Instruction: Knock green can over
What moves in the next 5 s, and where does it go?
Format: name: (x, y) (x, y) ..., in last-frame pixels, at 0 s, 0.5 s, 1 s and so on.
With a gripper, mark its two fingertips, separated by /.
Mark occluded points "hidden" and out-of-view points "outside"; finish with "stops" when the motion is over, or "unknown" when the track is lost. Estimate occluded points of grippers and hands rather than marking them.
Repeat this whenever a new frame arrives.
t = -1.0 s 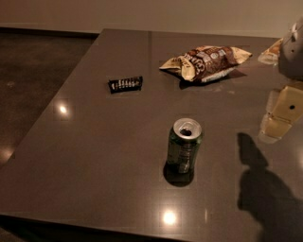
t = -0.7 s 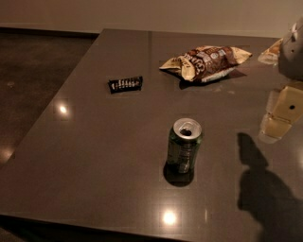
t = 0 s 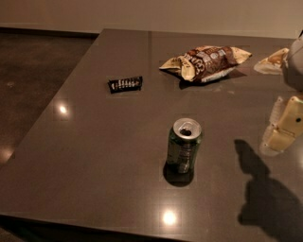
green can: (184, 146) (184, 146) (184, 146) (184, 146) (184, 146) (187, 143) (194, 136) (202, 127) (207, 125) (202, 128) (196, 133)
robot gripper: (264, 151)/(255, 68) (226, 175)/(224, 89) (196, 183)/(202, 99) (172, 184)/(186, 103) (160, 173)/(178, 110) (166, 156)/(178, 115) (173, 144)/(181, 113) (181, 136)/(184, 107) (187, 135)/(187, 107) (183, 139)/(183, 111) (178, 146)/(179, 118)

